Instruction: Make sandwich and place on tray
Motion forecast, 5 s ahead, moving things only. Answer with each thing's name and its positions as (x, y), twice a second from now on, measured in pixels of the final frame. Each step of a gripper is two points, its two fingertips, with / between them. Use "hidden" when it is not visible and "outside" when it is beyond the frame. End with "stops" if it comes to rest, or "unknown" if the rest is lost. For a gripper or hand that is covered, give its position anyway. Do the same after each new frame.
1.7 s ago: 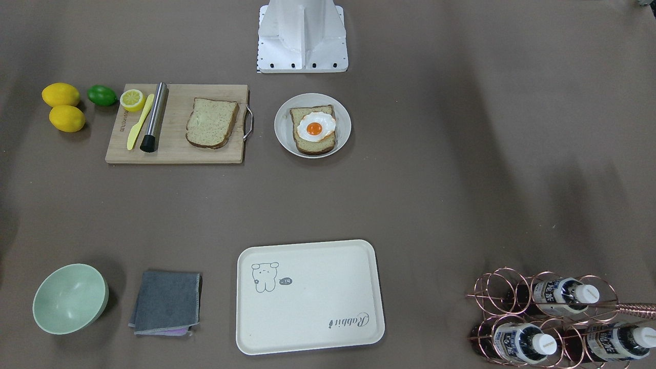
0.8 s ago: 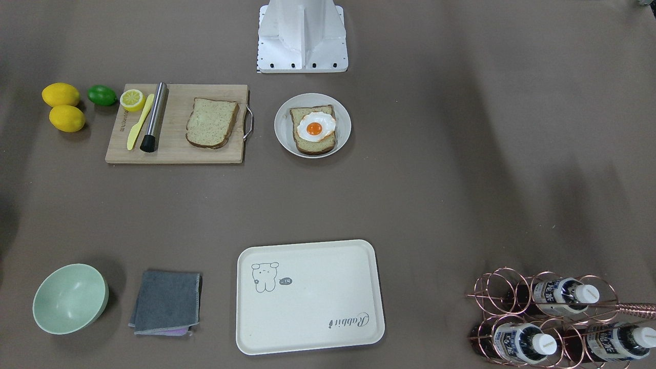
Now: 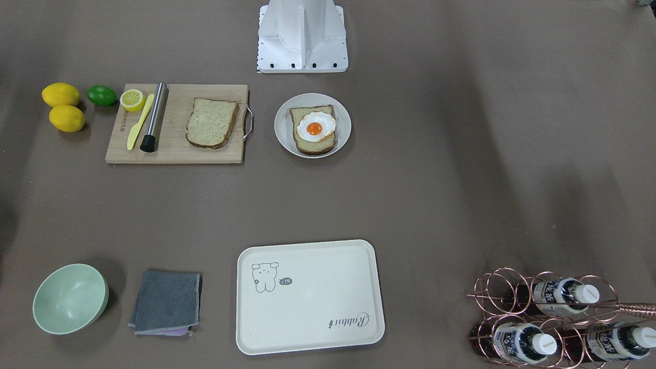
robot's left gripper: outside outside outside outside outside outside (640, 159)/(600, 144) (511, 164)/(475, 151) (440, 154)/(405, 143) (422, 154)/(387, 143) (420, 155)/(385, 145)
robot's right gripper: outside outside outside outside outside outside outside (59, 162)/(21, 168) (136, 147)/(104, 152) (186, 127)/(158, 129) (198, 119)/(174, 118)

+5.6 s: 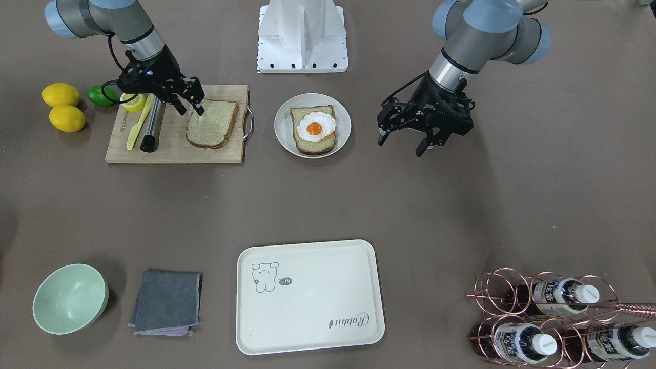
plain bread slice: (212, 123) (212, 122) (214, 120) (220, 117) (234, 115) (262, 114) (291, 113) (305, 113) (313, 113) (320, 114) (321, 114)
robot's left gripper: (416, 154)/(381, 144) (416, 154)/(381, 144) (415, 152)/(381, 141) (415, 146)/(380, 134) (414, 141)/(379, 127) (424, 143)/(388, 130) (457, 148)/(422, 136) (482, 151)/(447, 140) stops
robot's right gripper: (203, 115)/(185, 115) (205, 113)/(192, 113) (204, 108)/(202, 108) (202, 104)/(200, 104) (223, 102)/(222, 103) (250, 106)/(249, 106) (277, 102)/(276, 102) (300, 100)/(298, 101) (306, 101)/(304, 102) stops

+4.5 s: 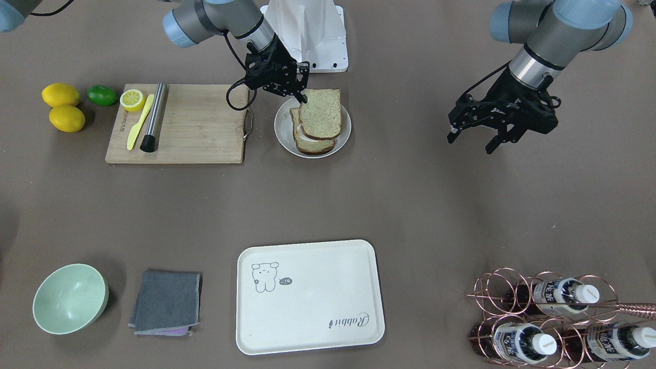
robot's left gripper: (486, 151)/(450, 141) (484, 151)/(449, 140) (484, 150)/(449, 140) (484, 150)/(449, 139) (482, 149)/(447, 138) (447, 139)/(414, 129) (412, 128)/(381, 118) (401, 124)/(370, 115) (390, 123)/(360, 116) (366, 125)/(341, 118) (356, 127)/(344, 124)
robot's right gripper: (306, 102)/(305, 103) (307, 101)/(306, 102) (303, 107)/(301, 107) (300, 107)/(297, 109) (301, 100)/(278, 110) (248, 128)/(214, 135) (111, 160)/(68, 165) outside outside outside outside

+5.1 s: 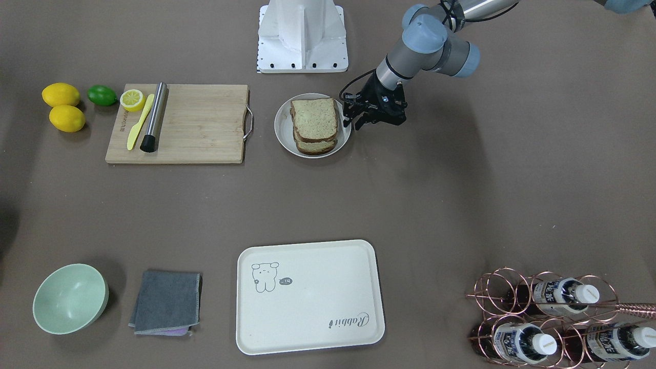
plain bread slice: (315, 120) (315, 126) (316, 132) (315, 177) (314, 228) (313, 281) (305, 291) (295, 293) stops
round white plate: (313, 125) (314, 131) (315, 138) (315, 184) (316, 235) (317, 287) (309, 296) (300, 299) stops
bread slice with fried egg: (314, 129) (315, 135) (316, 142) (316, 188) (317, 239) (317, 290) (309, 299) (299, 301) stops
robot's left gripper: (355, 127)/(344, 124) (342, 129)/(340, 129) (349, 138)/(348, 137) (363, 164)/(362, 164) (362, 225)/(361, 225) (363, 278)/(361, 278) (352, 288)/(350, 288) (346, 287)/(344, 287) (371, 287)/(339, 288) (405, 251)/(368, 249) (460, 167)/(426, 163)

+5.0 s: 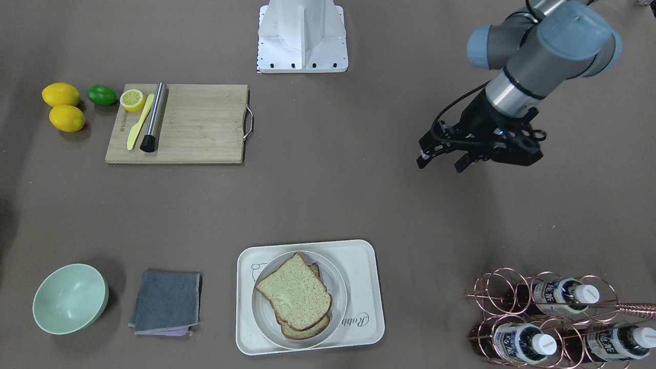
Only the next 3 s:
robot's left gripper: (457, 169)/(423, 165) (582, 142)/(547, 135) outside/(649, 126) outside outside stops

